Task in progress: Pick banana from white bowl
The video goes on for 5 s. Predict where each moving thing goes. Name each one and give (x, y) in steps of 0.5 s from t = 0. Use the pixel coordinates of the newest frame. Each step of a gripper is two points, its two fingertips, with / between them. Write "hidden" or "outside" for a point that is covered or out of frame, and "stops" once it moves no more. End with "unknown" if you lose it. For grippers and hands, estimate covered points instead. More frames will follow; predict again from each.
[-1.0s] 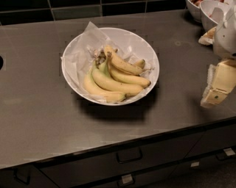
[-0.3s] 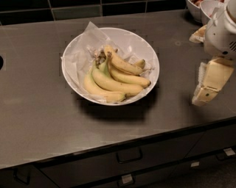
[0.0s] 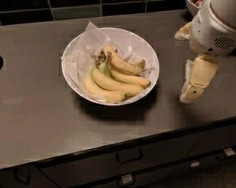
robot gripper: (183, 101)/(176, 37) (166, 96)/(157, 35) (153, 88)/(143, 34) (152, 87)/(143, 34) (146, 82)/(139, 38) (137, 78)/(133, 42) (128, 77)/(127, 43) (122, 75)/(124, 45) (121, 75)/(126, 51) (120, 73)/(125, 55) (120, 72)/(125, 57)

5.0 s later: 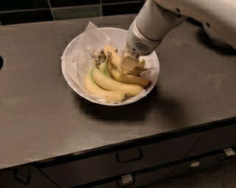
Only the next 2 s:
yellow banana with brown spots: (123, 62) (124, 62) (126, 61) (132, 56) (136, 51)
robot gripper: (120, 72)/(125, 57) (121, 71)/(125, 57) (123, 69)/(127, 57) (125, 65)/(129, 53) (126, 62)/(129, 51)

